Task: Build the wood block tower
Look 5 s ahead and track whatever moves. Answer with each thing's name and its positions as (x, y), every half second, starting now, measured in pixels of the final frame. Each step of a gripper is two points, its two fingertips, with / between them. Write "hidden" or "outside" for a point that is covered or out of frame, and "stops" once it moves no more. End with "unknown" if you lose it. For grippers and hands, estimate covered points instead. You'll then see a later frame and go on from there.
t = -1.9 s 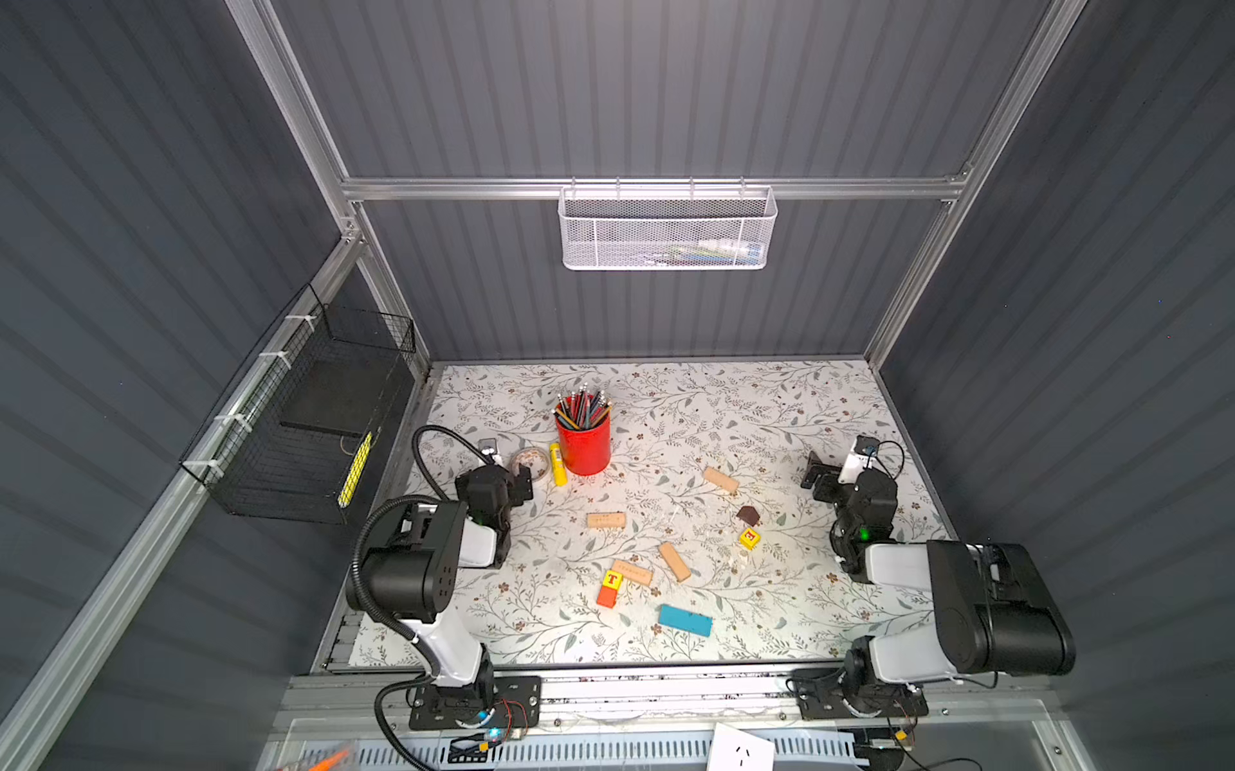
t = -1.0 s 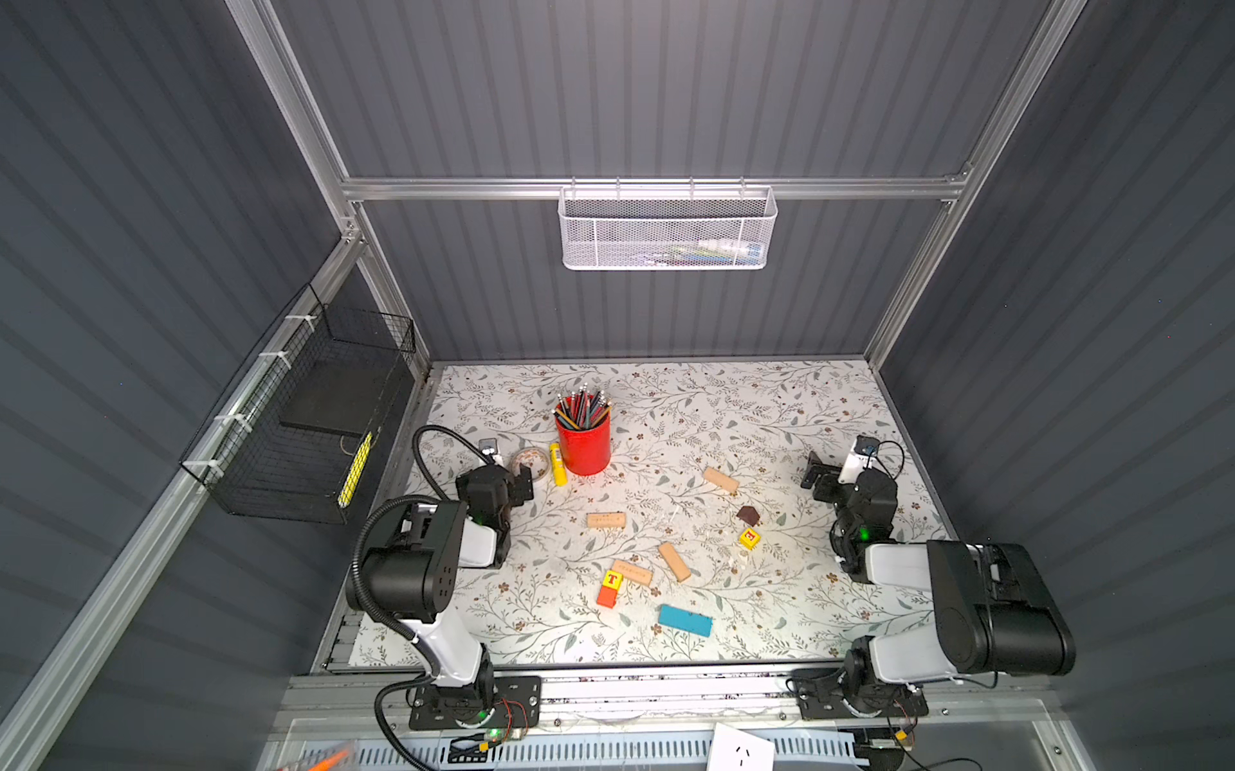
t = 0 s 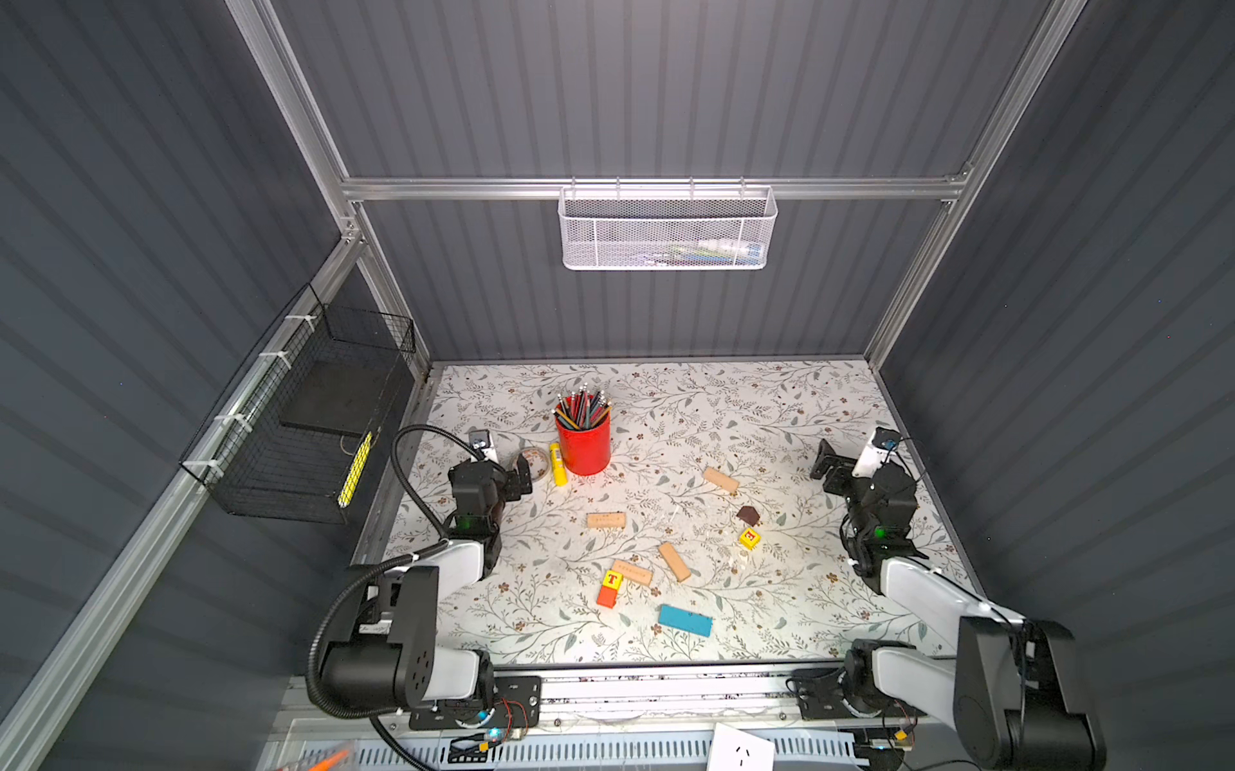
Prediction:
plain wood block: (606, 520) (606, 520) (606, 520) (606, 520) hidden hidden hidden (612, 520) (621, 519) (639, 502) (641, 501)
left gripper: (504, 459)/(527, 463) (509, 445)/(525, 463) (531, 460)/(545, 480) (579, 481)/(593, 506) (614, 493)/(625, 515) (621, 502)/(620, 524) (615, 508)/(609, 530) (605, 519)/(618, 517) (611, 519)/(628, 513) (631, 502)/(647, 502) (633, 500)/(648, 500)
right gripper: (812, 474)/(824, 443) (814, 468)/(824, 443) (761, 477)/(765, 448) (716, 502)/(717, 471) (692, 511)/(692, 482) (689, 509)/(689, 480) (692, 506)/(692, 477) (694, 502)/(694, 473) (697, 501)/(697, 470) stops

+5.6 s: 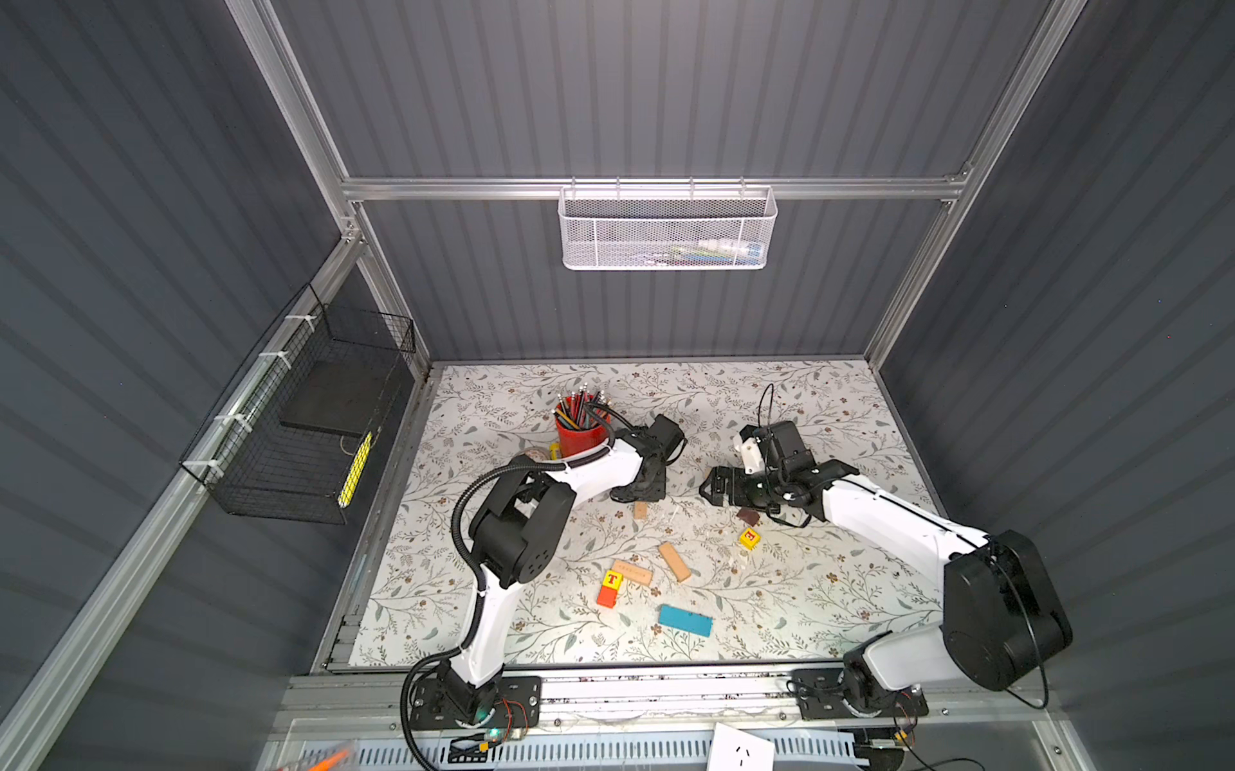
plain wood block: hidden hidden (720, 480) (720, 480) (719, 482) (718, 486) (718, 486) hidden hidden (668, 507) (663, 503)
left gripper: (633, 499)/(648, 499) (631, 499)/(650, 499) (633, 492)/(656, 495) (649, 479)/(650, 510) (644, 482)/(644, 513) (639, 482)/(641, 515) (635, 480)/(637, 513) (630, 480)/(634, 513) (622, 486)/(626, 517) (614, 490)/(618, 518) (612, 491)/(616, 518)
right gripper: (706, 499)/(706, 472) (708, 497)/(708, 468) (706, 484)/(706, 457) (699, 475)/(701, 448) (699, 481)/(707, 458) (700, 490)/(714, 470) (702, 493)/(720, 486) (698, 501)/(715, 495) (677, 514)/(694, 510) (661, 517)/(679, 513) (656, 510)/(673, 506)

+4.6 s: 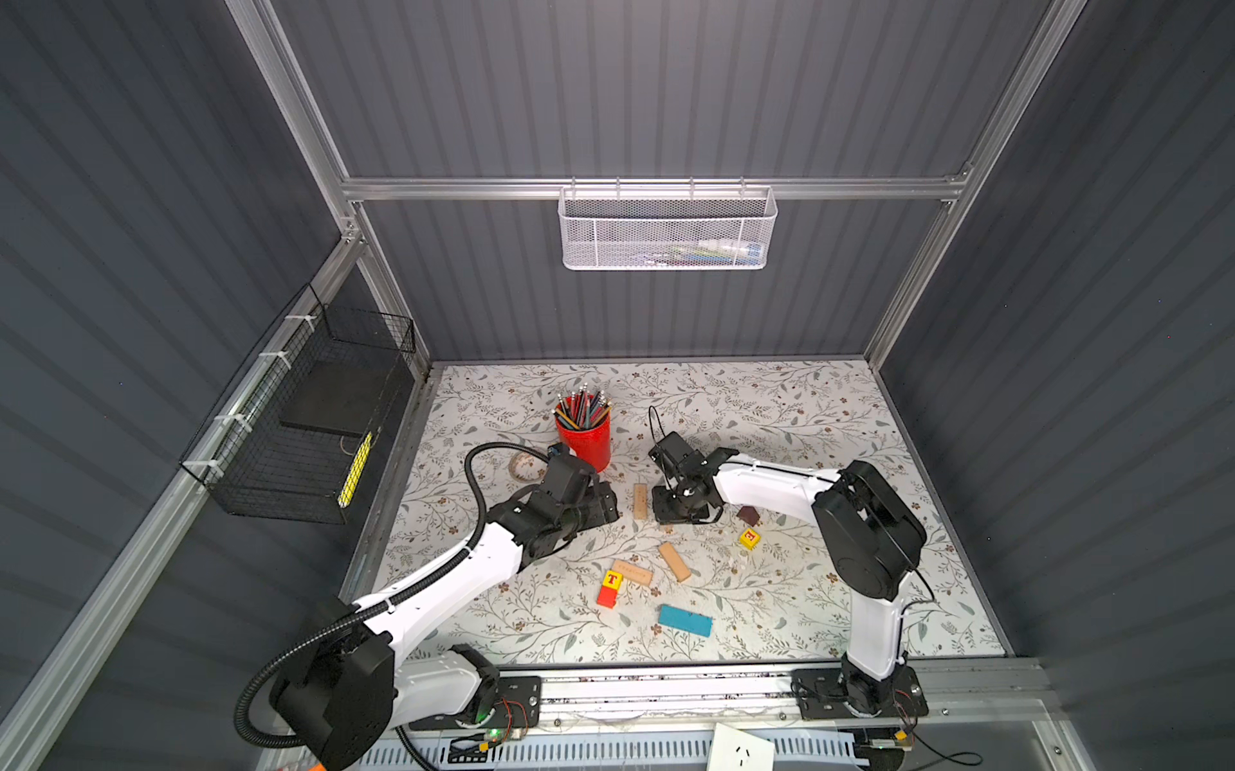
left gripper: (612, 492)/(616, 518) (612, 491)/(616, 518) (616, 491)/(618, 513) (626, 493)/(624, 507) (633, 495)/(632, 505) (639, 497)/(637, 505) stops
right gripper: (658, 517)/(675, 513) (655, 508)/(672, 505) (655, 502)/(671, 498) (660, 495)/(670, 488) (661, 498)/(665, 490) stops

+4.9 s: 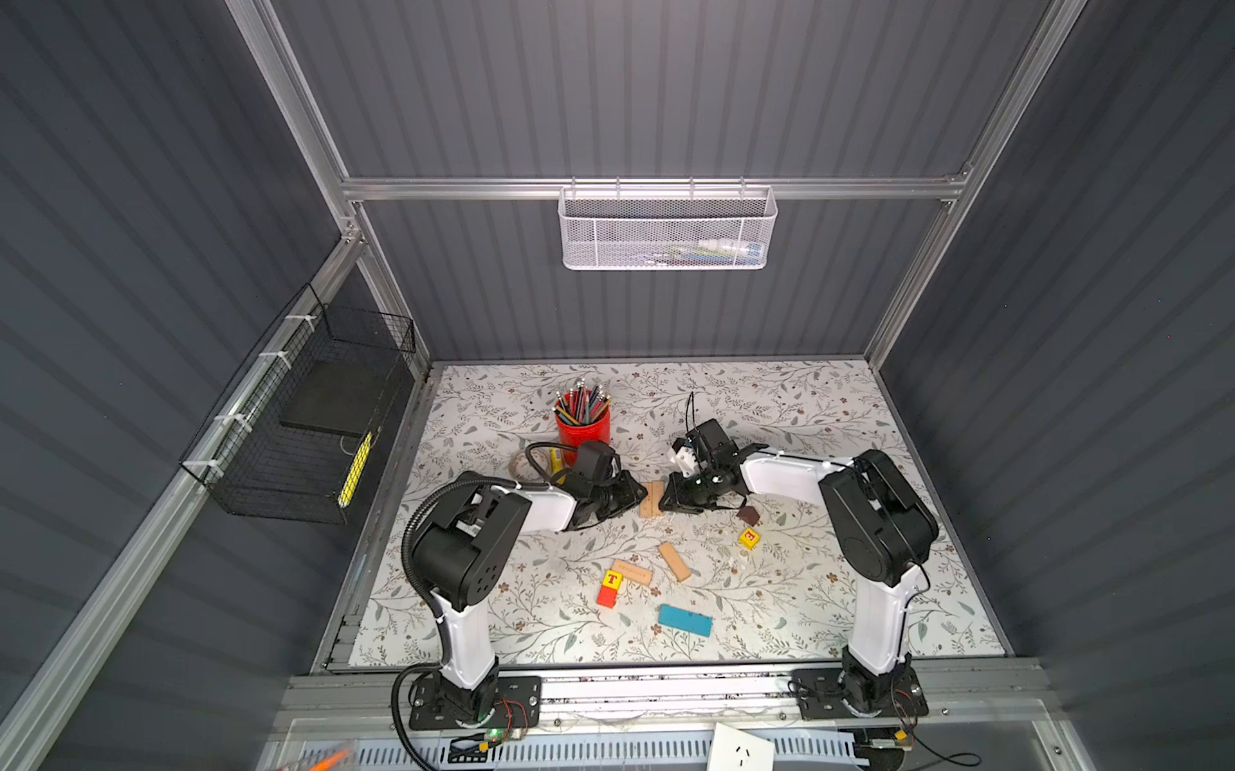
plain wood block: (673, 561) (673, 561) (673, 561) (673, 561) (673, 561) (673, 561) (673, 561) (673, 563) (672, 549) (667, 515) (664, 499)
left gripper: (645, 492)/(643, 499) (643, 492)/(641, 499) (654, 505)/(650, 513) (654, 504)/(650, 512) (647, 502)/(643, 512) (625, 497)/(621, 517) (601, 505)/(601, 529) (597, 507)/(597, 532) (597, 504)/(597, 529) (598, 498)/(599, 523) (599, 495)/(601, 519)
right gripper: (658, 505)/(660, 497) (664, 503)/(666, 495) (671, 513)/(673, 505) (673, 512)/(675, 504) (673, 521)/(679, 513) (673, 551)/(689, 542) (664, 569)/(685, 557) (666, 569)/(682, 559) (664, 554)/(679, 547) (658, 519)/(675, 515) (654, 501)/(672, 500)

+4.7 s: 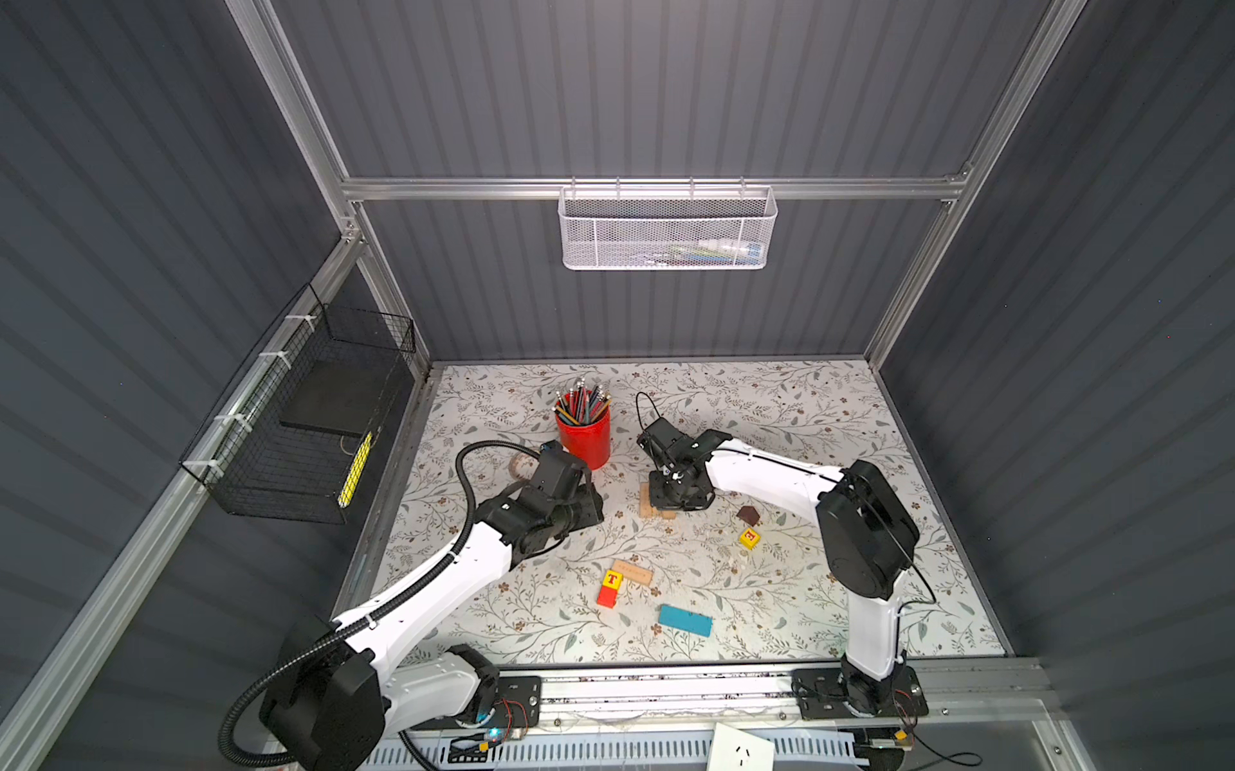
left gripper: (598, 495)/(600, 520) (599, 494)/(601, 518) (600, 493)/(602, 517) (600, 493)/(602, 517) (600, 493)/(602, 517) (598, 493)/(600, 518) (590, 501)/(592, 525) (580, 512)/(584, 535) stops
right gripper: (656, 505)/(673, 503) (653, 498)/(671, 498) (651, 495)/(669, 495) (649, 495)/(669, 495) (647, 495)/(672, 495) (652, 495)/(675, 494) (641, 553)/(657, 537) (632, 583)/(641, 560) (633, 583)/(642, 563) (633, 581)/(641, 566) (634, 566)/(644, 553)

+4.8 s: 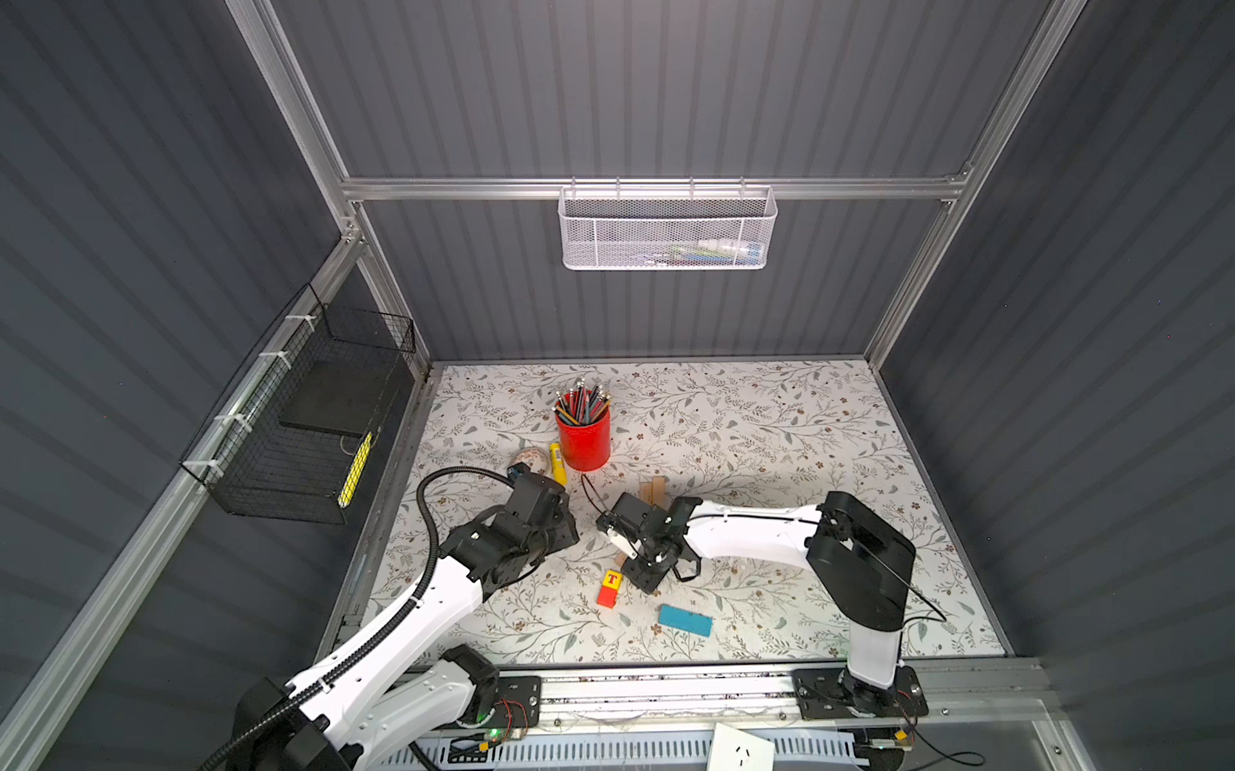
plain wood block: (633, 572) (640, 539) (647, 506) (646, 497) stops
left gripper: (573, 518)/(577, 540) (578, 504)/(582, 525) (584, 489)/(588, 510) (590, 481)/(591, 501) (594, 478)/(594, 497) (593, 478)/(593, 497) (592, 478)/(592, 497) (592, 478)/(592, 497) (610, 478)/(609, 493) (629, 477)/(627, 488) (639, 475)/(637, 485)
right gripper: (633, 580)/(641, 565) (636, 545)/(648, 537) (638, 510)/(655, 509) (636, 498)/(653, 498) (635, 494)/(652, 494) (633, 495)/(652, 495) (633, 495)/(652, 495) (631, 495)/(654, 495) (649, 488)/(664, 484) (663, 482)/(670, 475) (660, 484)/(665, 476)

